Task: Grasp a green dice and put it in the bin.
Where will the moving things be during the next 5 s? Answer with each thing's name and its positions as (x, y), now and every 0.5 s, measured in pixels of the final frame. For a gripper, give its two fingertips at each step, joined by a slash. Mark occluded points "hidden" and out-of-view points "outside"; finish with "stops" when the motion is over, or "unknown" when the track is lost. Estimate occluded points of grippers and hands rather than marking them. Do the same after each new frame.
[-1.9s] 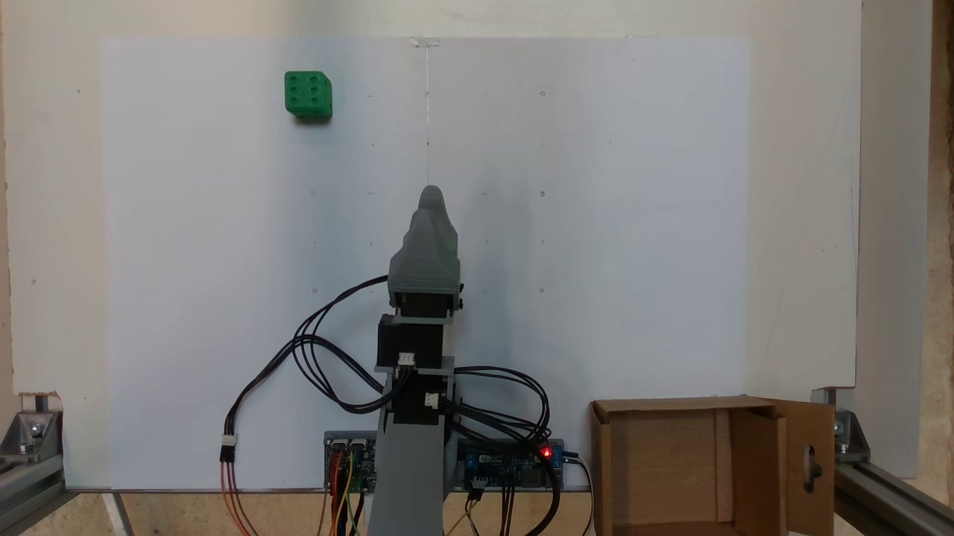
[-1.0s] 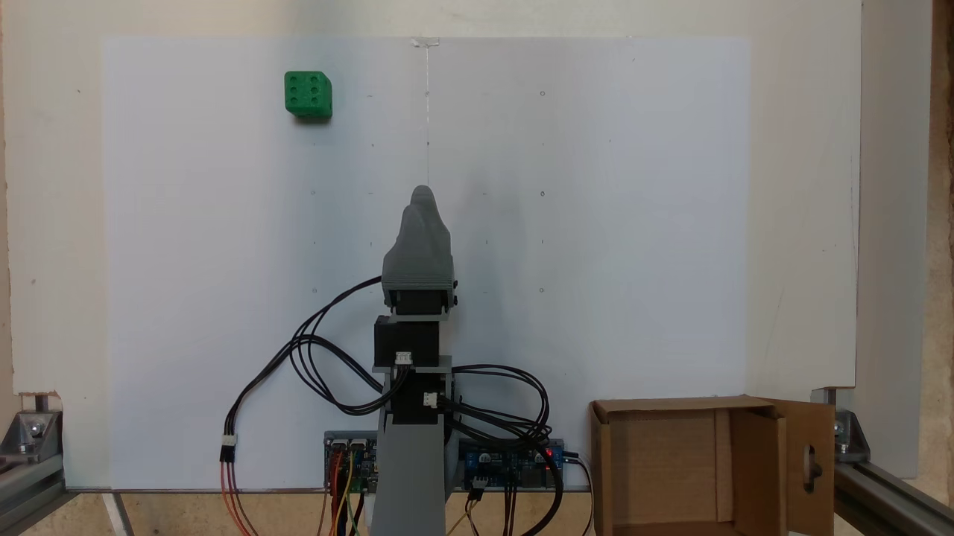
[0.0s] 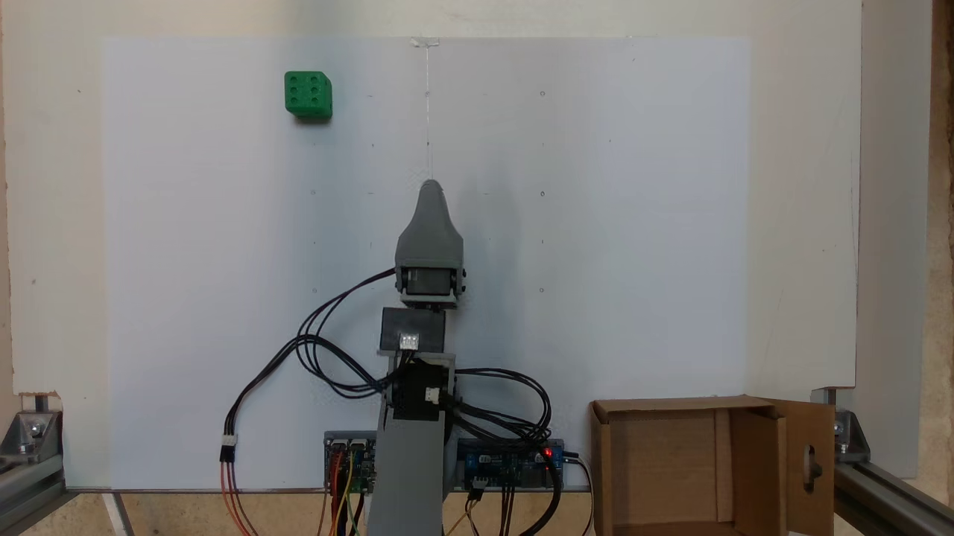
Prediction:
gripper: (431, 176)/(433, 189) (406, 127)/(412, 170) (367, 136)/(371, 203) (354, 136)/(351, 204) (299, 60)/(297, 134) (286, 38)/(285, 113) (303, 38)/(298, 108) (309, 42)/(302, 109) (314, 45)/(305, 110) (310, 36)/(302, 102) (307, 45)/(300, 108)

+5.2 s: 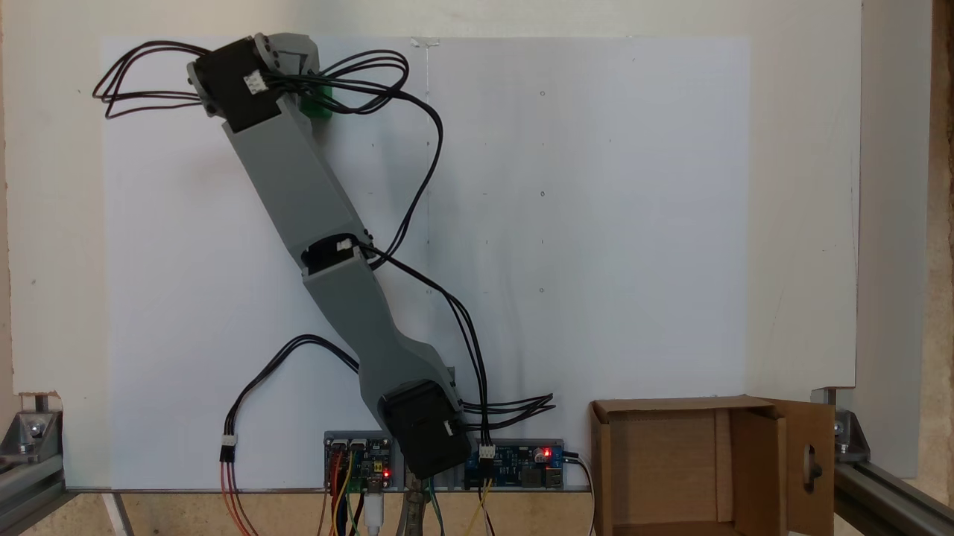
gripper: (307, 50)/(300, 112) (310, 54)/(303, 115) (311, 56)/(304, 116) (316, 60)/(308, 119) (320, 62)/(311, 120) (327, 62)/(317, 120) (328, 63)/(318, 120) (323, 65)/(314, 122) (319, 66)/(311, 121) (318, 64)/(311, 111) (318, 57)/(311, 104)

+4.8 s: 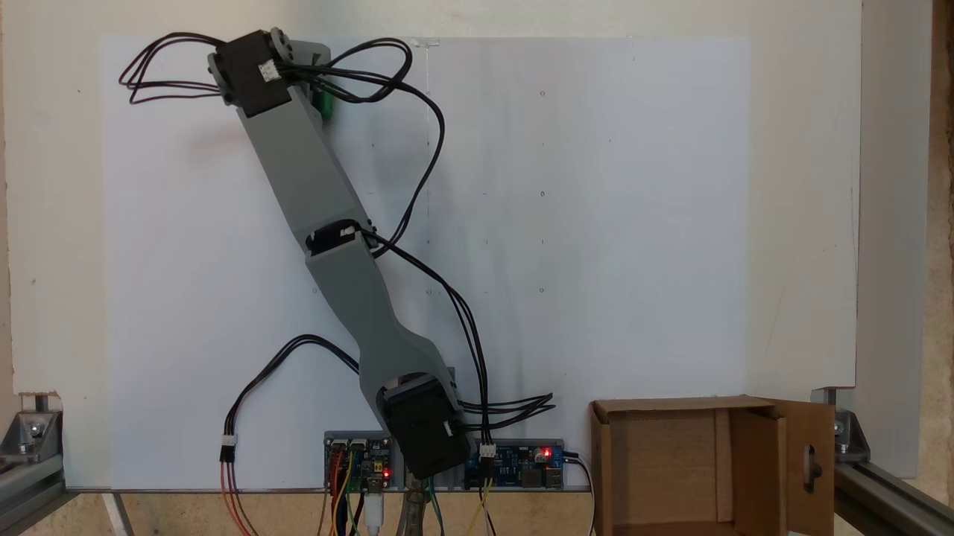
green dice: (310, 92) hidden hidden hidden hidden hidden (652, 380) (683, 416) (714, 451) hidden (711, 450)
gripper: (318, 57)/(311, 105) (317, 61)/(311, 103) (318, 74)/(314, 103) (304, 72)/(300, 106) (420, 117)/(409, 151) (615, 235)/(590, 262) (700, 422)/(664, 433) (757, 477)/(723, 481) (742, 459)/(688, 468) (797, 450)/(729, 454) (662, 152)/(611, 203)

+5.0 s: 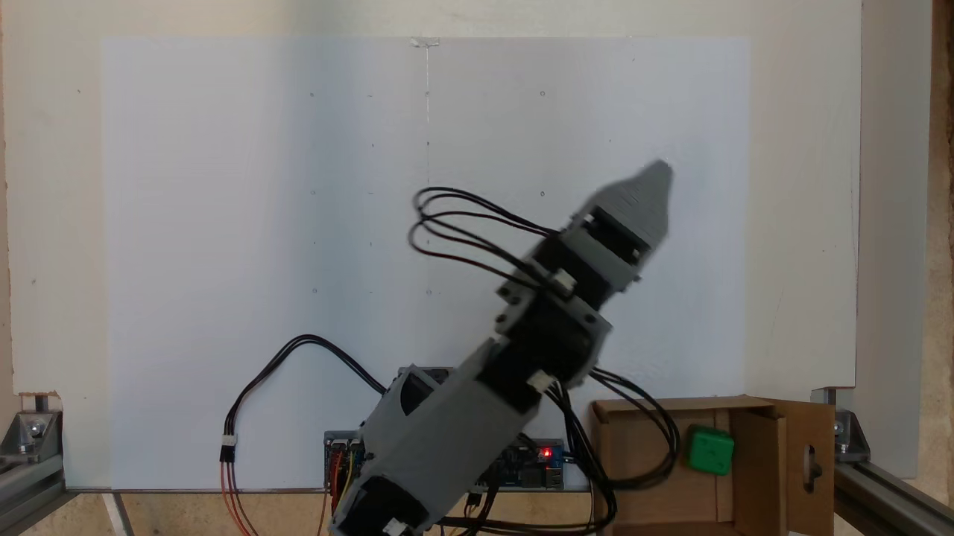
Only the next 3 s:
gripper: (662, 152)/(611, 203) (391, 96)/(397, 156) (400, 118)/(405, 158) (410, 137)/(413, 157) (408, 189)/(414, 182) (415, 215)/(422, 206) (415, 216)/(422, 206)

